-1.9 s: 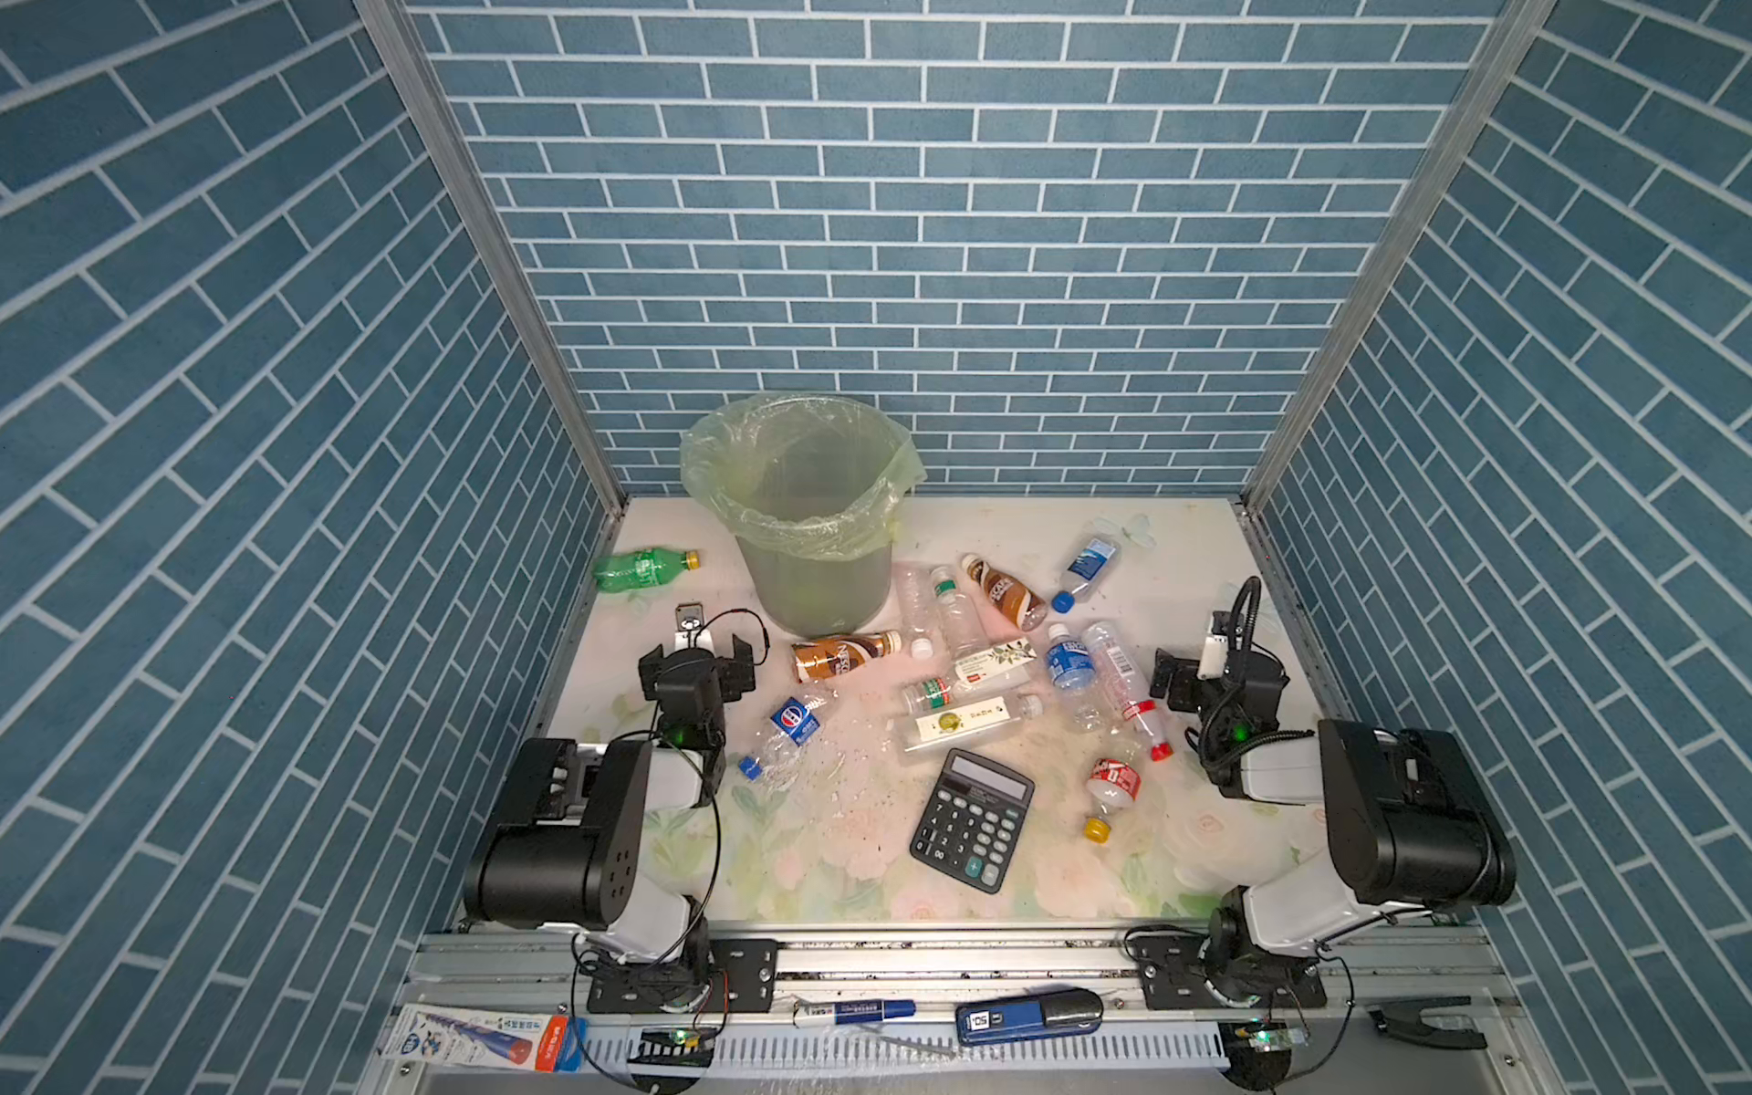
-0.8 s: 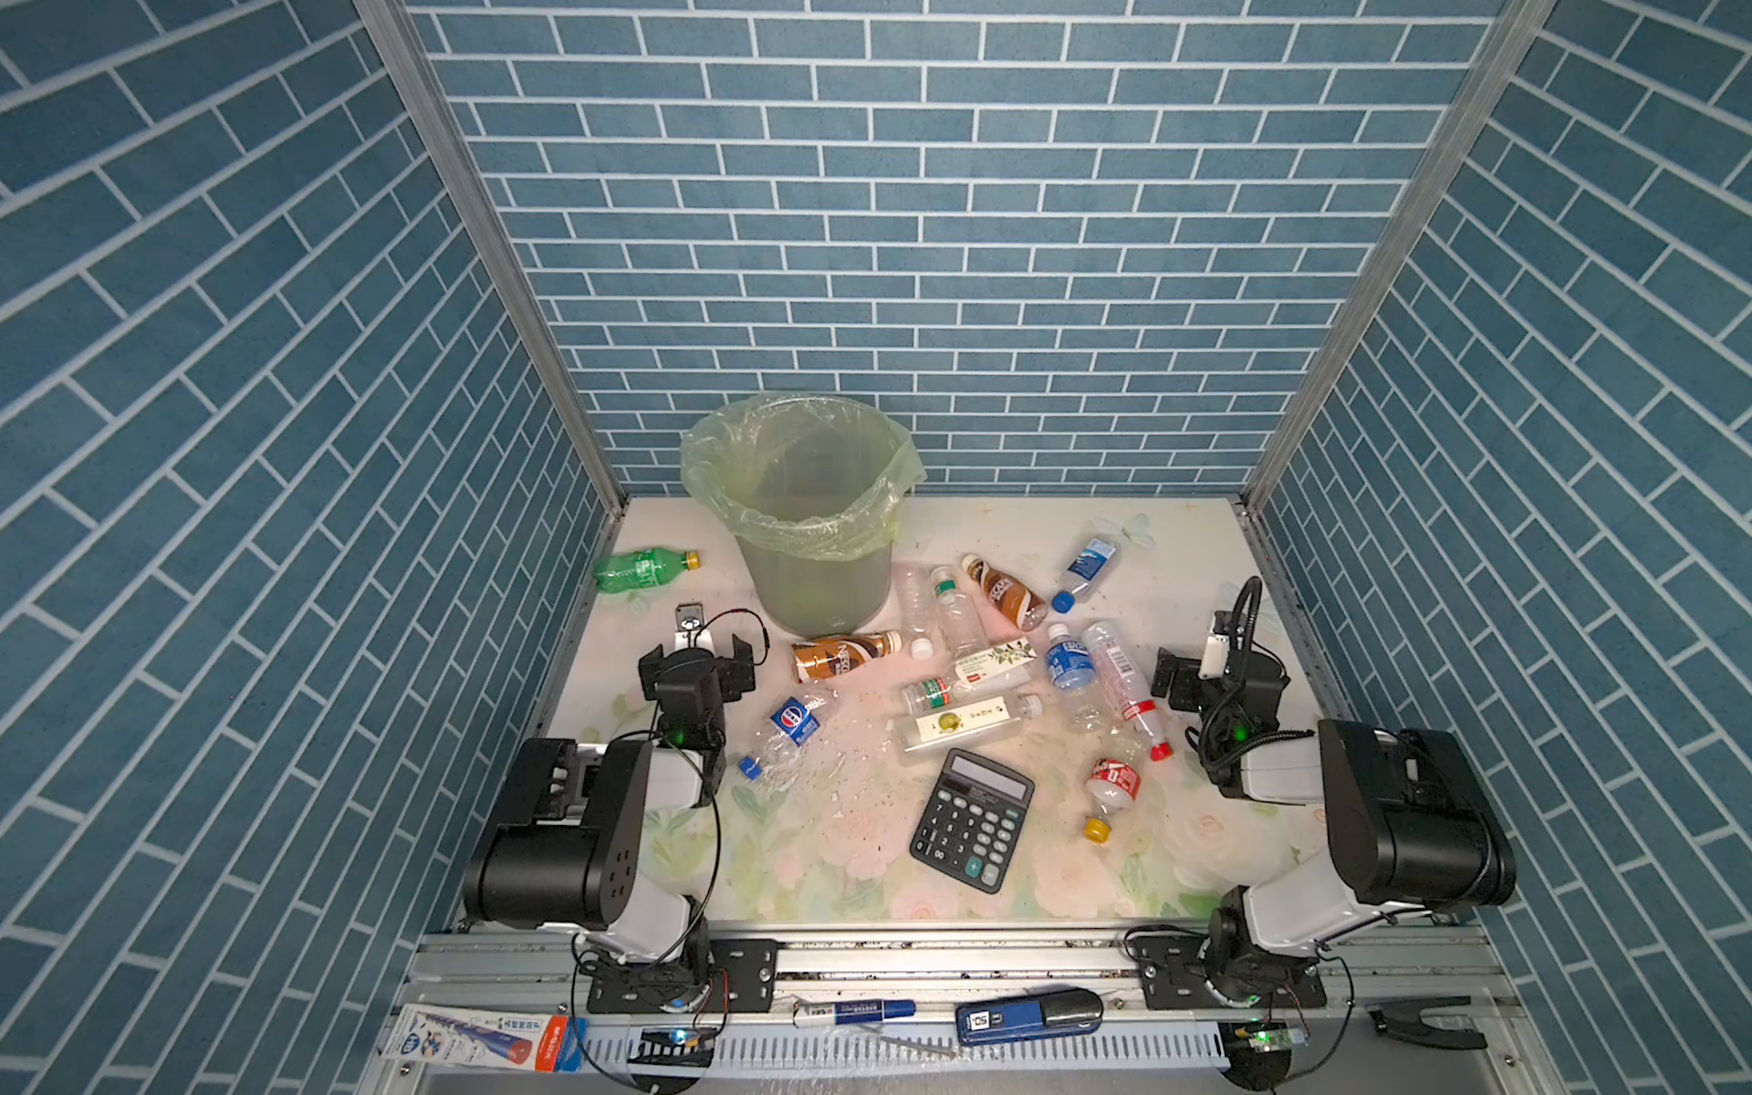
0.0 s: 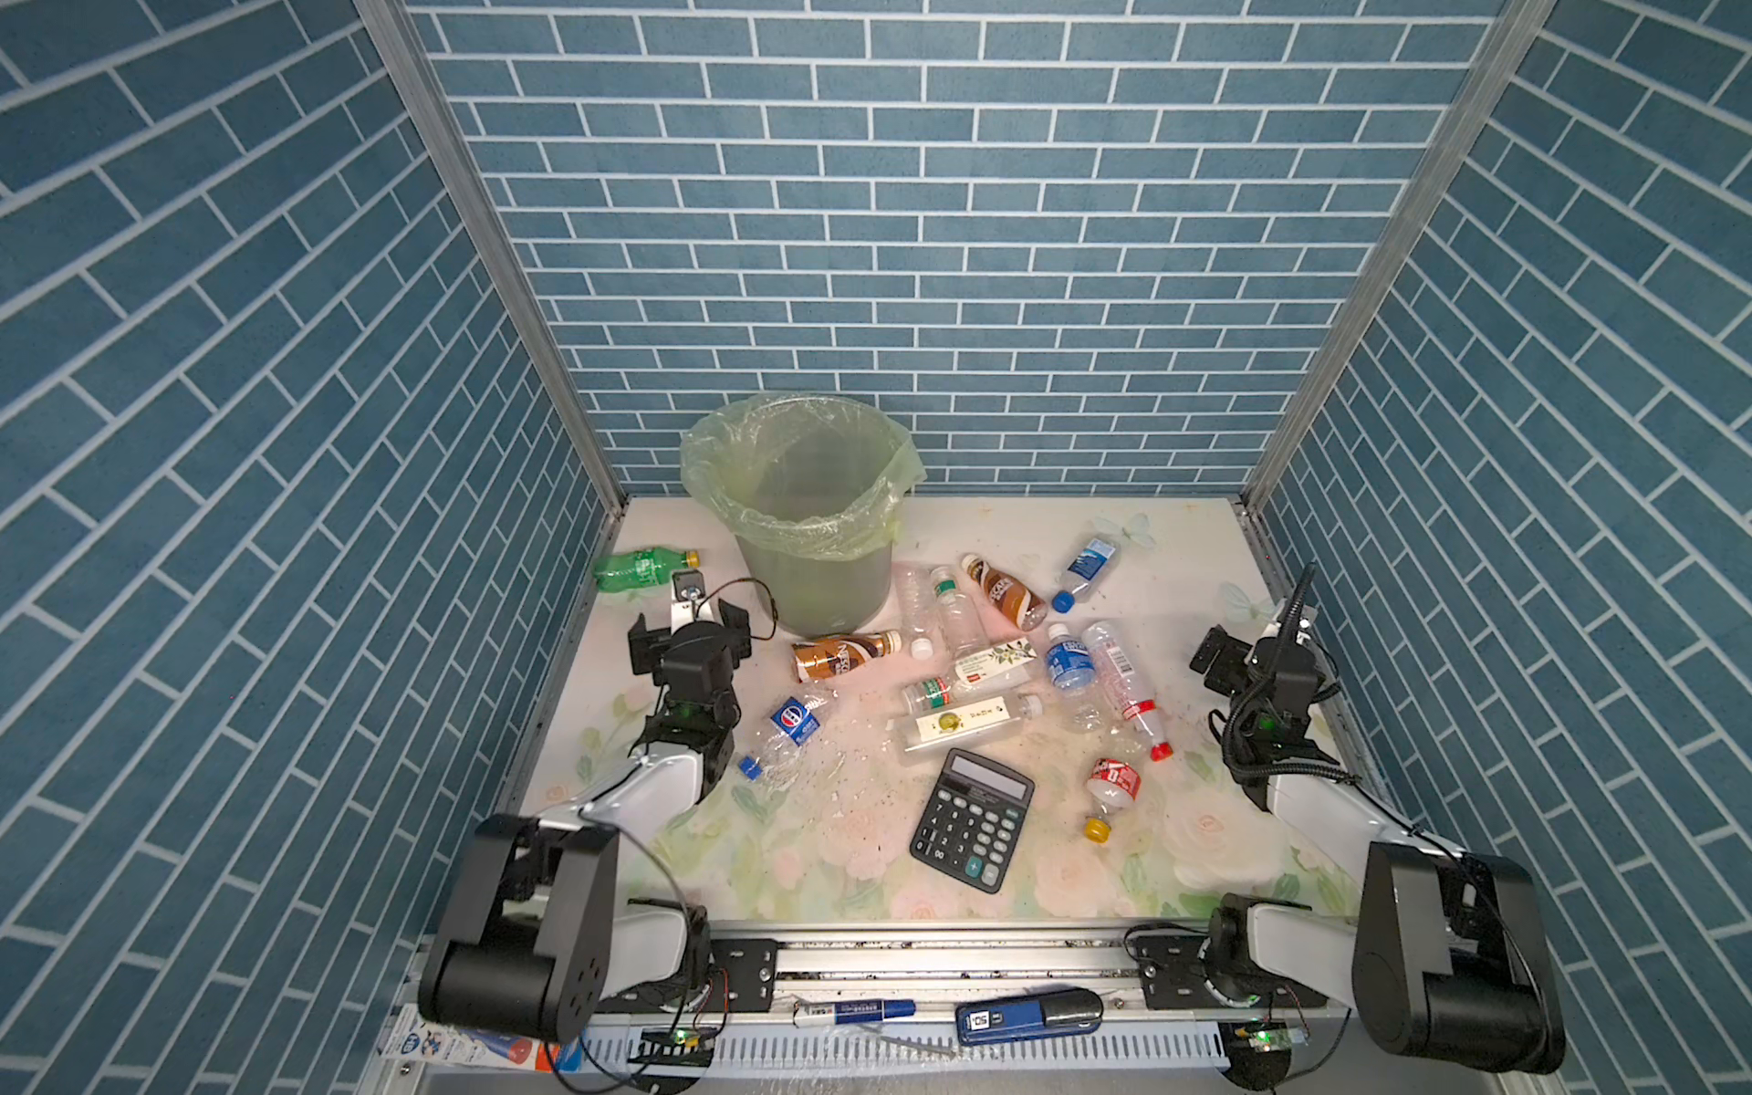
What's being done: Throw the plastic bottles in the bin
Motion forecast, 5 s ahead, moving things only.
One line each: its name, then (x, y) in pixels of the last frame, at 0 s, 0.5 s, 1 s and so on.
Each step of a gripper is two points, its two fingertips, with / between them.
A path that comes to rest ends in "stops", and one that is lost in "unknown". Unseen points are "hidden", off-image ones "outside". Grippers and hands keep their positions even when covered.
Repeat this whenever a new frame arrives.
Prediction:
green plastic bottle: (646, 567) (646, 567) (646, 567) (646, 567) (646, 567) (646, 567) (646, 570) (649, 575) (656, 575) (660, 523) (664, 459)
robot's left gripper: (645, 616)/(720, 604) (571, 580)/(651, 557) (597, 630)/(659, 585) (629, 624)/(665, 566) (650, 614)/(665, 554) (645, 599)/(654, 541) (644, 592)/(652, 541) (649, 594)/(656, 564) (655, 597)/(666, 565) (657, 563)/(671, 528) (630, 475)/(655, 440)
robot's right gripper: (1217, 630)/(1287, 660) (1191, 635)/(1257, 661) (1102, 621)/(1169, 622) (1076, 599)/(1146, 587) (1025, 575)/(1093, 550) (1014, 573)/(1079, 542) (1009, 579)/(1071, 547) (1001, 572)/(1063, 540) (987, 563)/(1045, 529) (941, 565)/(993, 519) (890, 566)/(938, 504)

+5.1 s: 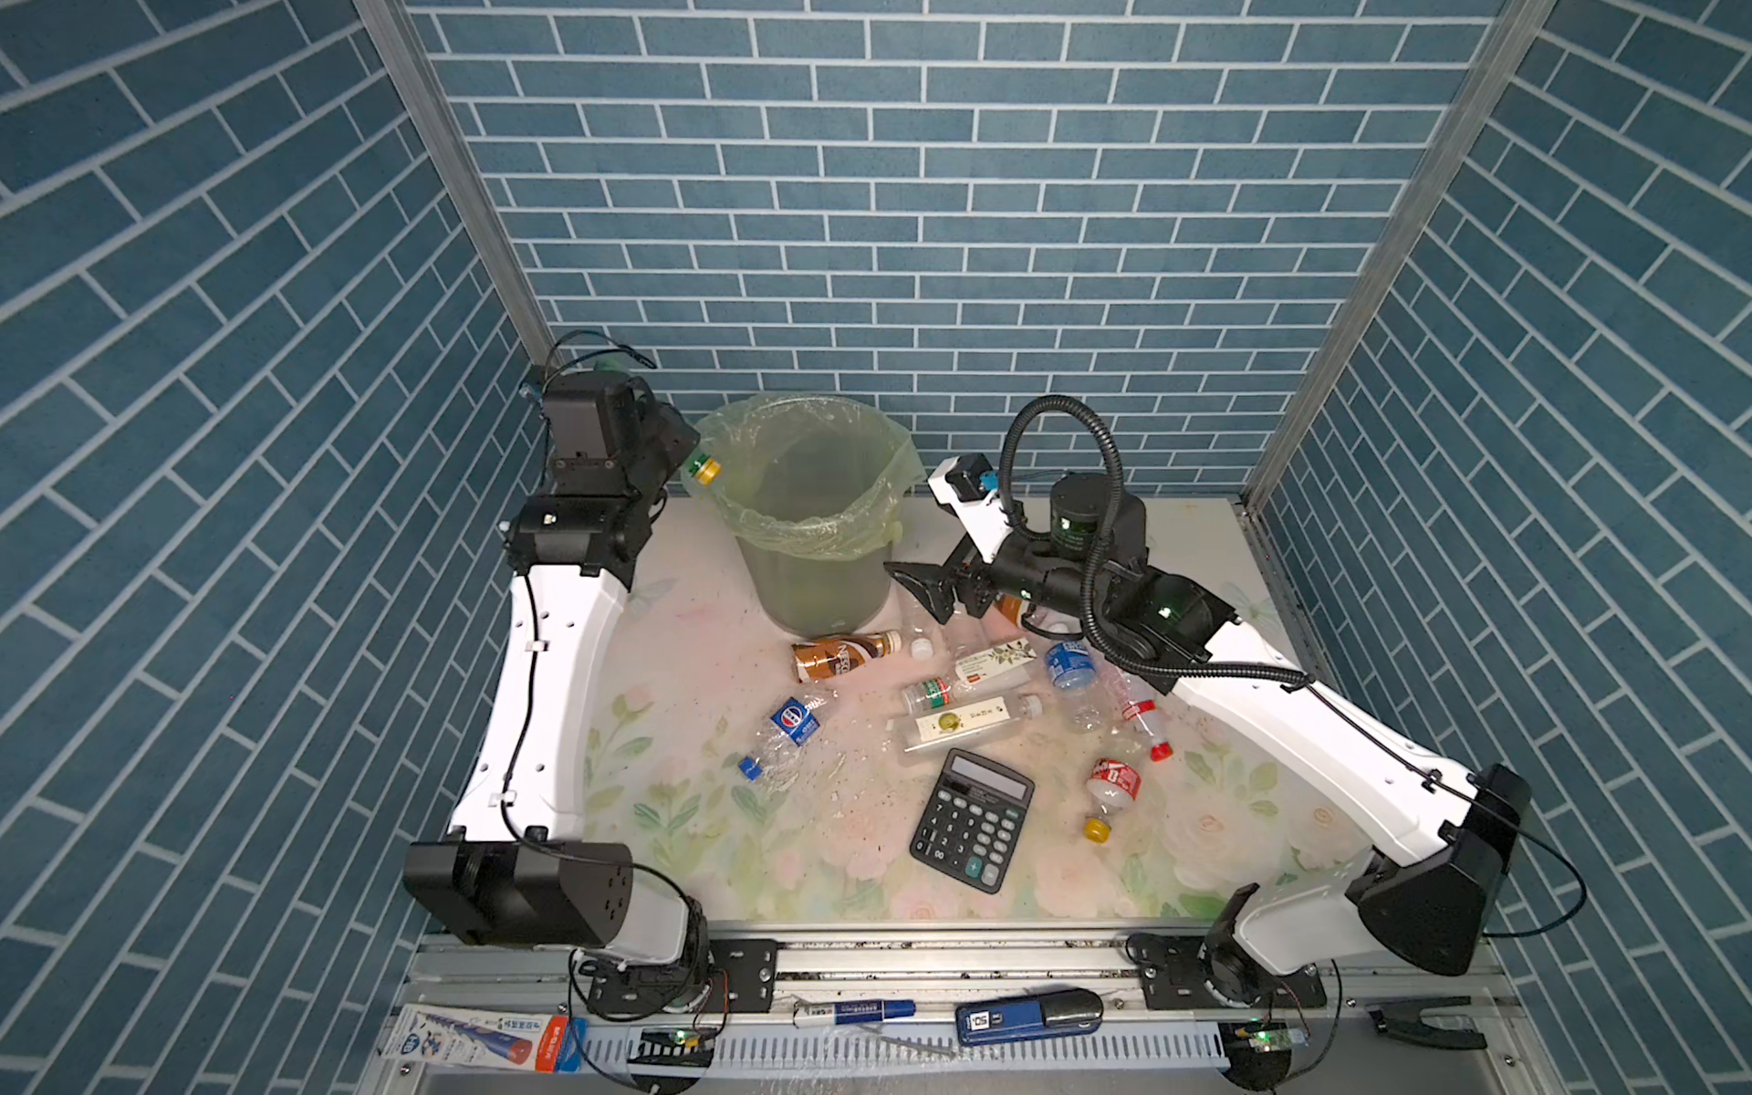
green plastic bottle: (665, 446) (753, 296) hidden hidden hidden hidden hidden hidden hidden hidden hidden
robot's left gripper: (645, 442)/(673, 409) (741, 321)/(784, 303) (774, 405)/(848, 387) (827, 395)/(908, 390) (959, 465)/(1034, 496) (1008, 539)/(1073, 579) (1004, 573)/(1068, 607) (1003, 585)/(1066, 619) (998, 592)/(1060, 626) (992, 595)/(1055, 630) (996, 583)/(1061, 615)
robot's right gripper: (889, 564)/(937, 502) (915, 544)/(972, 486) (951, 523)/(1014, 474) (1024, 489)/(1097, 472) (1121, 498)/(1195, 513) (1126, 532)/(1187, 556) (1089, 537)/(1142, 562) (1067, 554)/(1115, 577) (1071, 560)/(1106, 576) (1073, 554)/(1097, 566) (1073, 530)/(1096, 541)

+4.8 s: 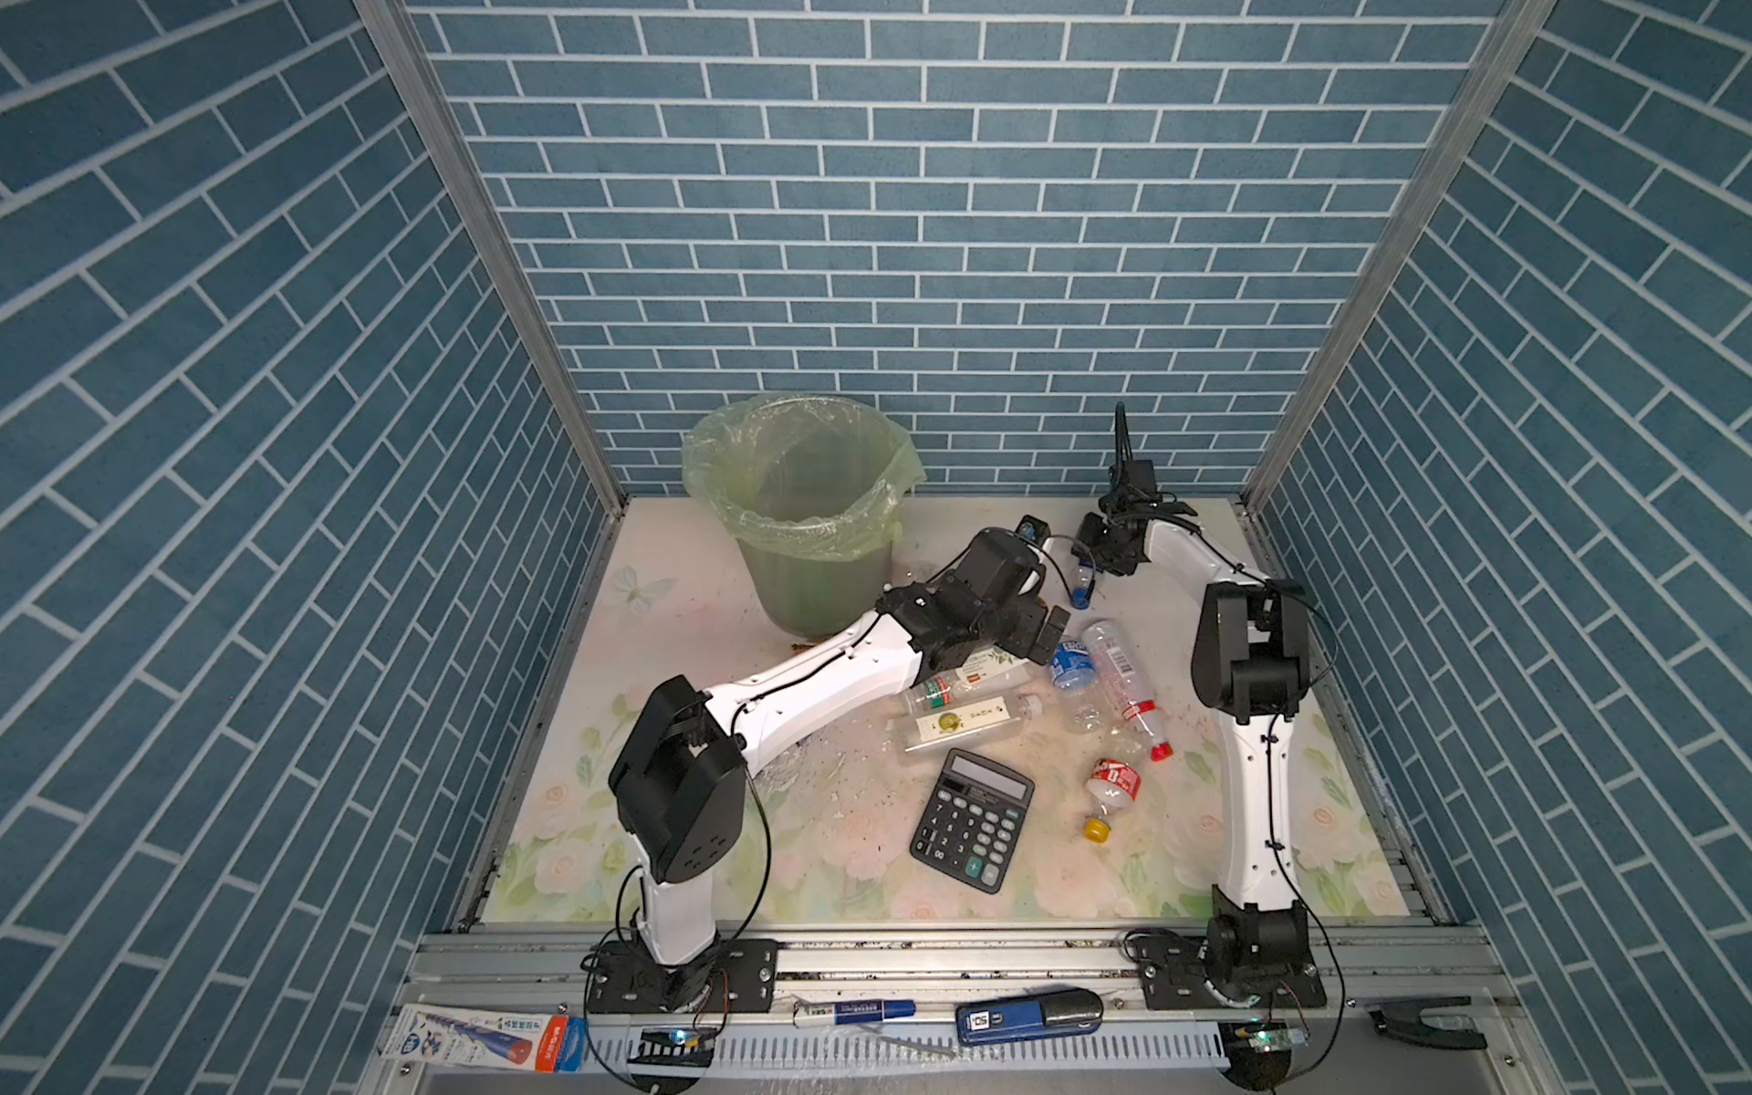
blue-capped water bottle: (1087, 561) (1091, 520) (1036, 435) (976, 326) (887, 401) hidden hidden hidden hidden hidden hidden
robot's left gripper: (997, 588)/(1061, 622) (986, 570)/(1052, 601) (962, 525)/(1033, 553) (806, 454)/(886, 464) (741, 477)/(823, 476) (729, 510)/(809, 504) (736, 565)/(812, 559) (750, 631)/(821, 625) (739, 713)/(810, 701) (714, 730)/(786, 711) (718, 738)/(790, 717)
robot's right gripper: (1072, 547)/(1095, 558) (1076, 512)/(1098, 523) (1026, 402)/(1051, 408) (926, 298)/(951, 295) (874, 273)/(909, 266) (823, 346)/(881, 336) (874, 342)/(937, 336) (944, 446)/(1009, 442) (949, 540)/(1009, 535) (946, 579)/(1003, 571) (952, 585)/(1009, 577)

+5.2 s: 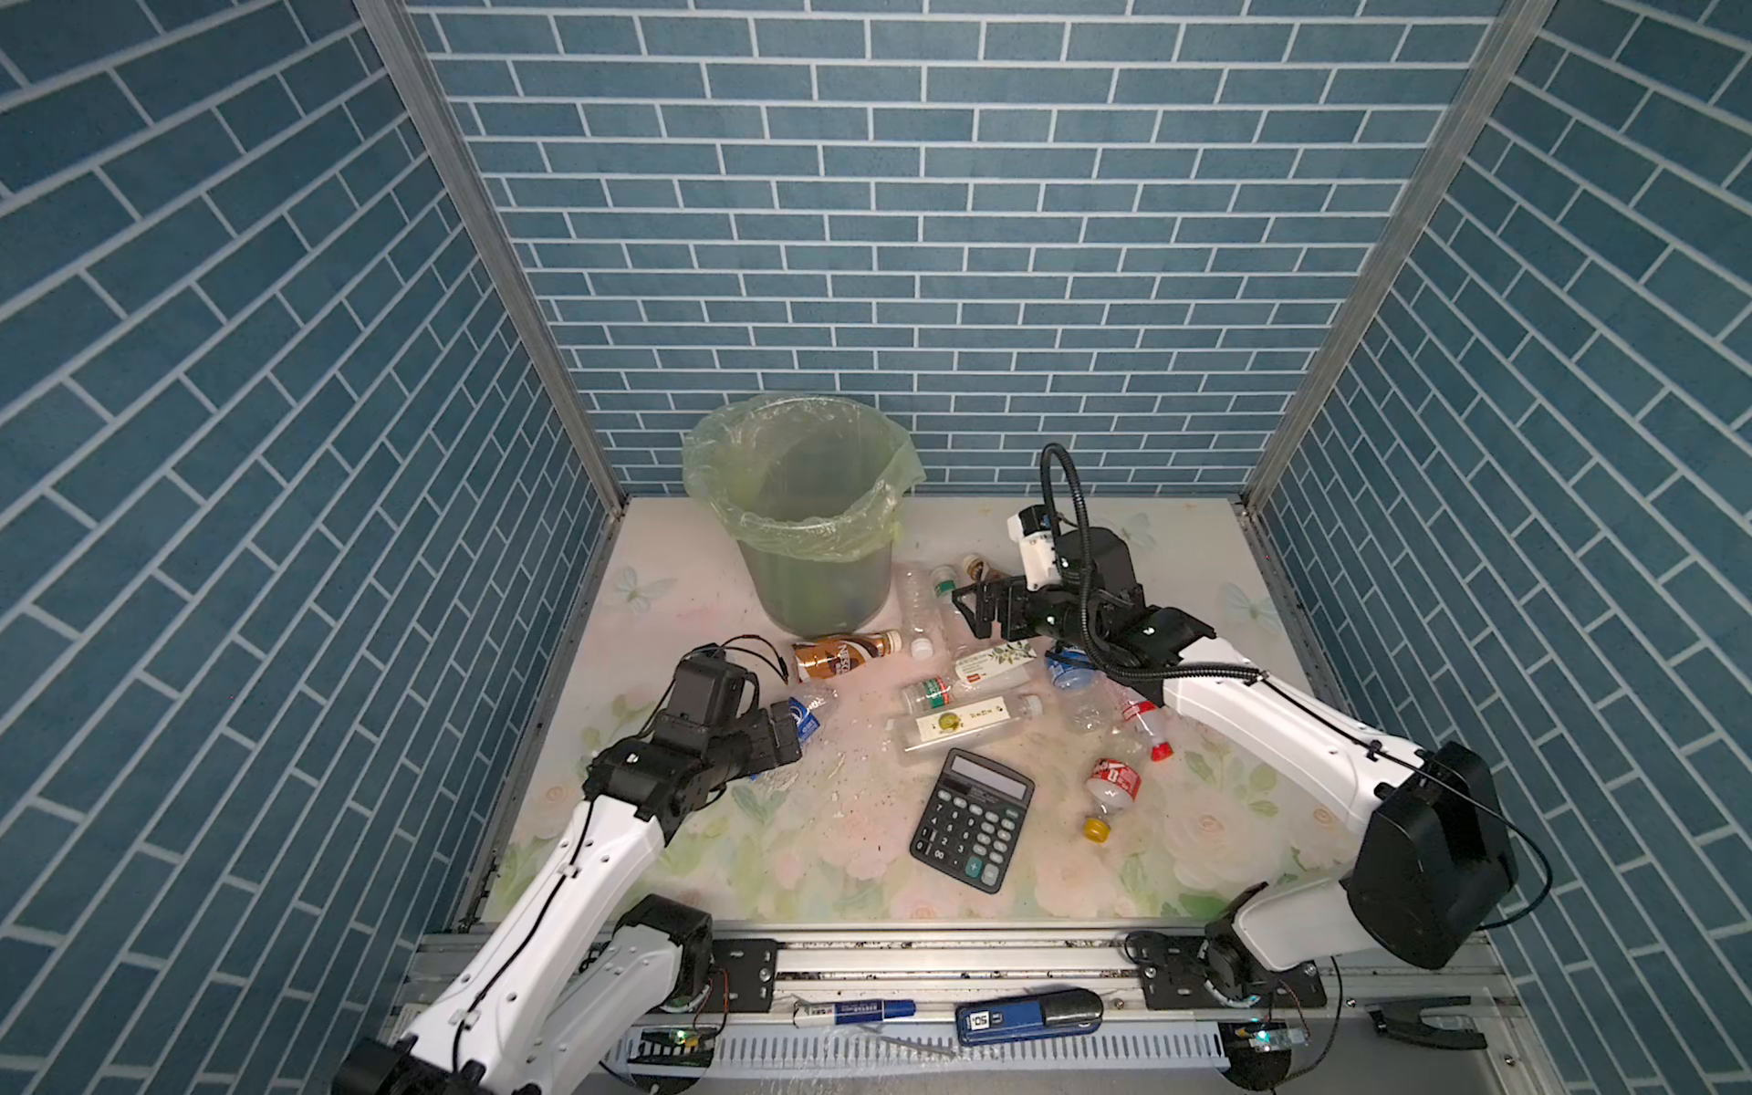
Pepsi bottle with blue label: (786, 731) (786, 730) (791, 724) (788, 729) (786, 731) (790, 729) (808, 716) (866, 695) (914, 672) (947, 659) (959, 655)
robot's left gripper: (725, 748)/(795, 727) (733, 739)/(801, 724) (750, 729)/(811, 719) (763, 730)/(819, 722) (765, 740)/(812, 731) (774, 747)/(811, 741) (787, 733)/(823, 729) (849, 713)/(882, 719) (891, 682)/(924, 692) (933, 667)/(965, 680) (943, 666)/(976, 679)
robot's right gripper: (954, 596)/(1011, 587) (954, 608)/(1009, 598) (953, 611)/(1009, 601) (954, 612)/(1010, 602) (954, 613)/(1010, 604) (953, 620)/(1007, 610) (953, 637)/(1003, 626) (948, 640)/(995, 631) (958, 624)/(997, 625) (957, 612)/(986, 616) (954, 613)/(975, 617)

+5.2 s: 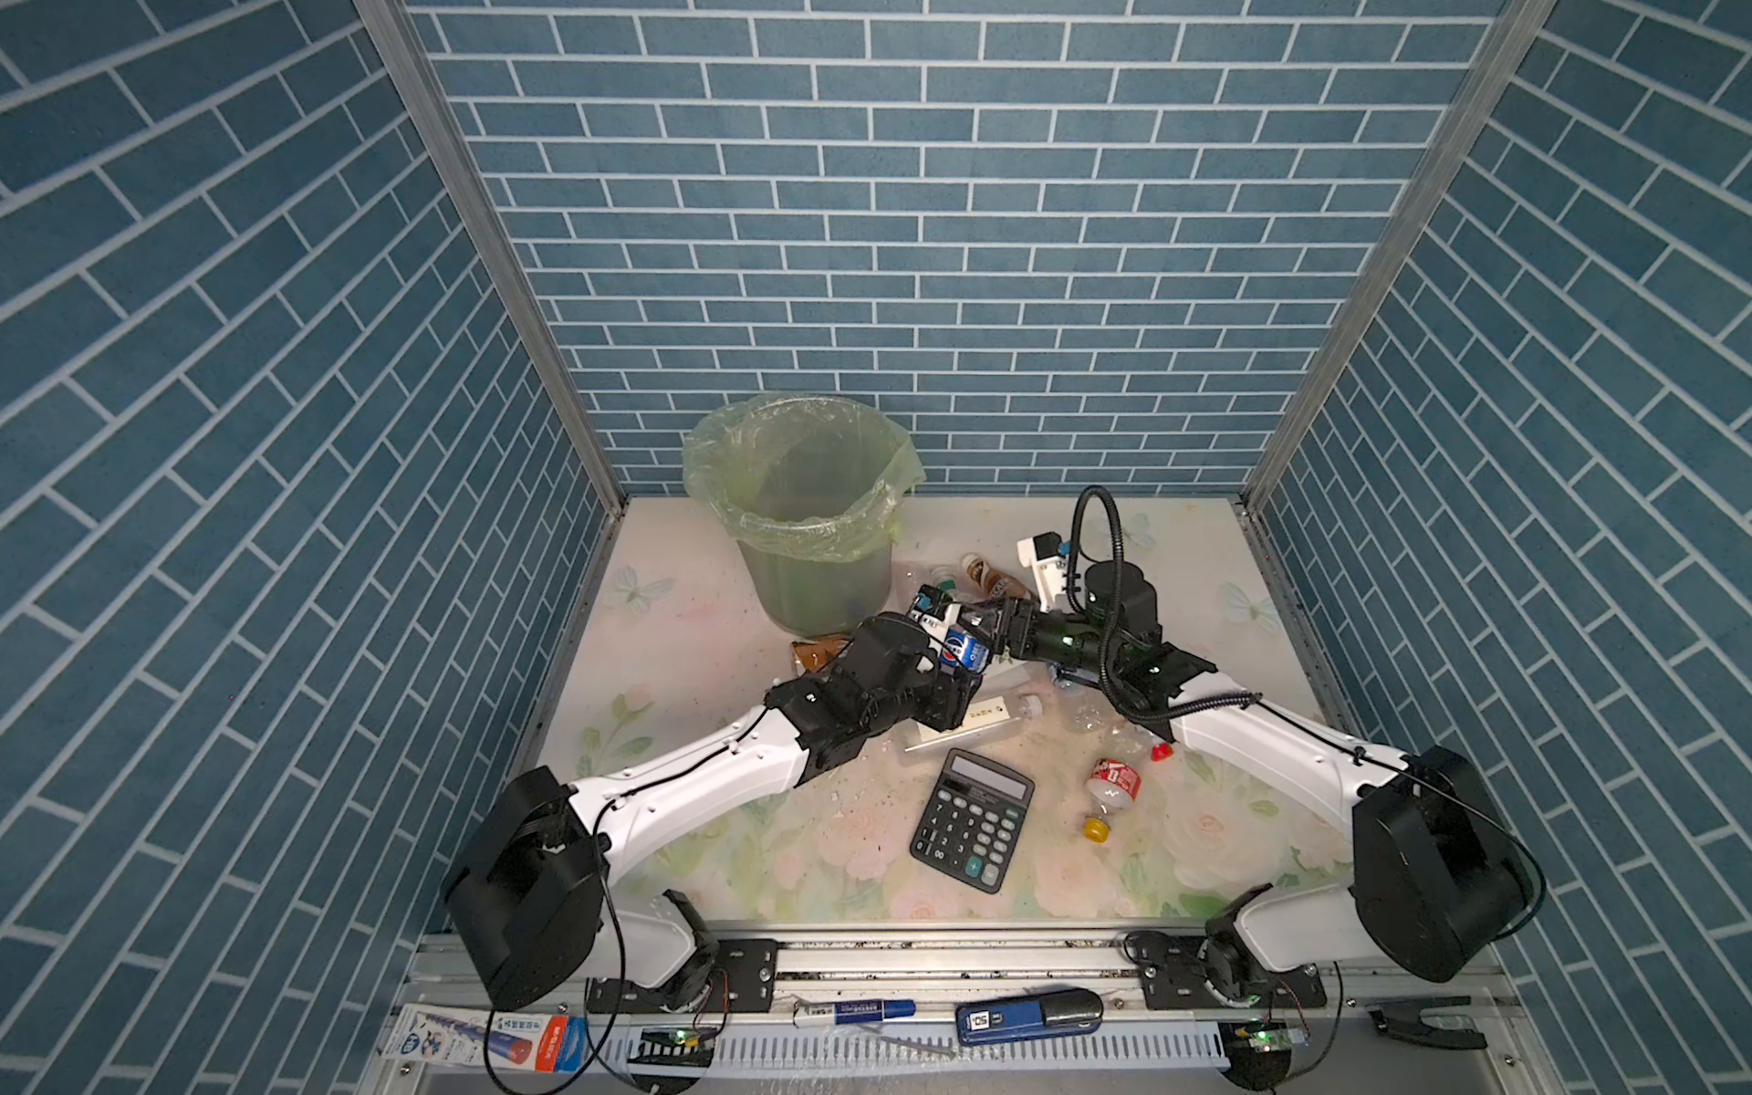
Pepsi bottle with blue label: (961, 654) (972, 591) (997, 451) (1001, 301) hidden hidden hidden hidden hidden hidden hidden
robot's left gripper: (940, 663)/(981, 681) (917, 631)/(984, 658) (844, 543)/(919, 554) (797, 512)/(871, 514) (774, 537)/(845, 536) (782, 579)/(850, 577) (781, 634)/(845, 621) (783, 689)/(843, 668) (781, 687)/(837, 665) (794, 676)/(848, 655) (805, 677)/(859, 658)
robot's right gripper: (957, 612)/(977, 616) (977, 585)/(1000, 593) (1010, 388)/(1041, 393) (1025, 238)/(1061, 248) (845, 379)/(893, 386) (898, 334)/(950, 345) (956, 447)/(1011, 446) (970, 582)/(1019, 580) (943, 594)/(986, 594) stops

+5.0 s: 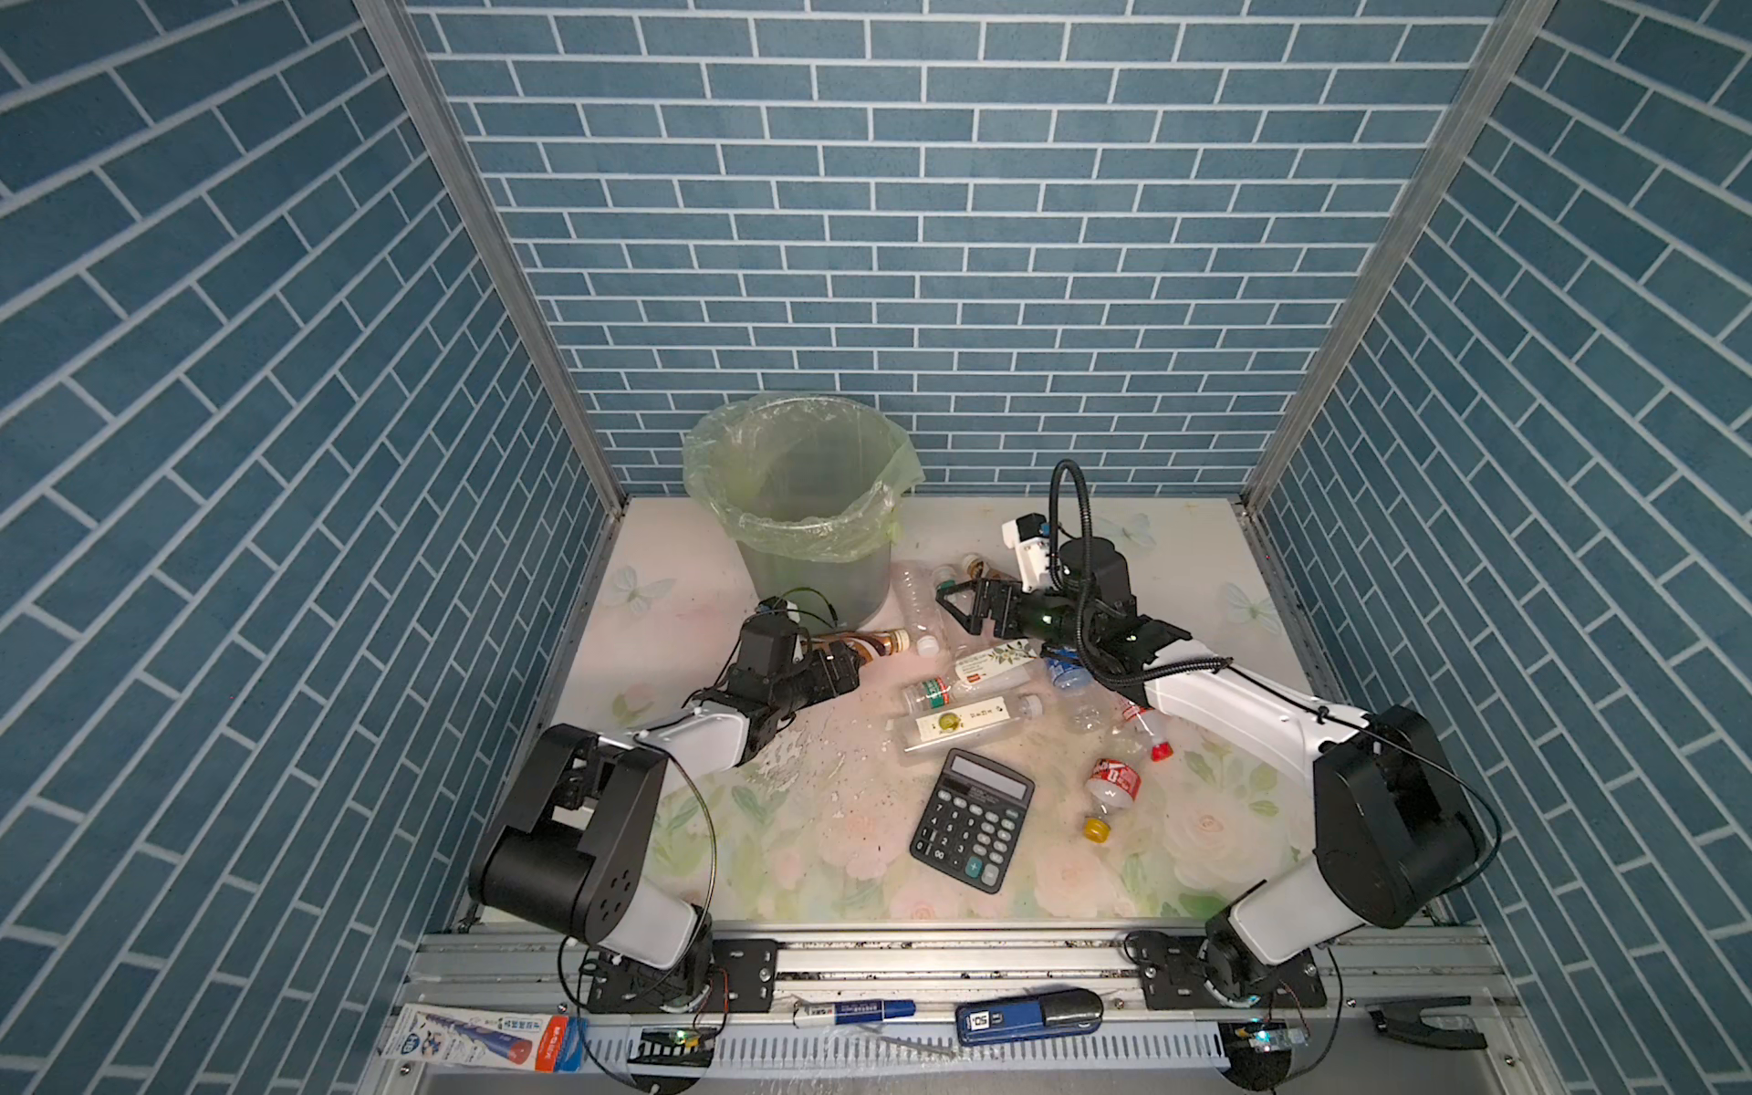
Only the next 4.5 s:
clear bottle with white cap: (917, 610) (921, 598) (923, 591) (923, 591) (923, 587) stops
robot's left gripper: (805, 677)/(859, 658) (826, 681)/(881, 666) (815, 669)/(875, 659) (811, 668)/(874, 667) (817, 662)/(877, 667) (828, 664)/(876, 671) (831, 683)/(870, 689) (827, 689)/(873, 696) (834, 667)/(886, 675) (850, 665)/(884, 672)

